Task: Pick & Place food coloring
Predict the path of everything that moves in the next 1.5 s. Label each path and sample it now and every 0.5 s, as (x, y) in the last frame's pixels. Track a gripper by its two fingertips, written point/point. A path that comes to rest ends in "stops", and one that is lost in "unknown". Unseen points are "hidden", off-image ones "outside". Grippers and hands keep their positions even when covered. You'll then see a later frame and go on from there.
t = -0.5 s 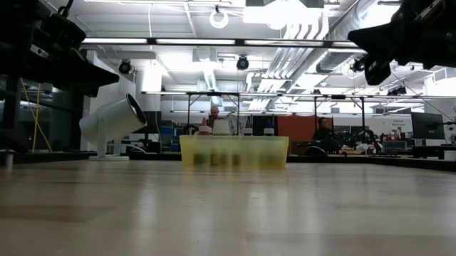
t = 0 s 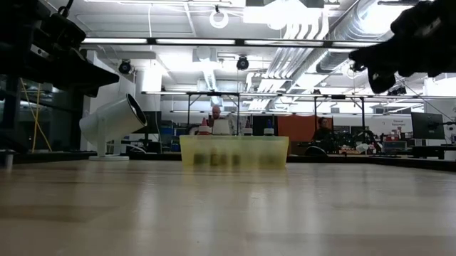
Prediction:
robot's right gripper: (349, 54)/(349, 54) (359, 89)/(359, 89) (359, 93)/(359, 93) (359, 93)/(359, 93)

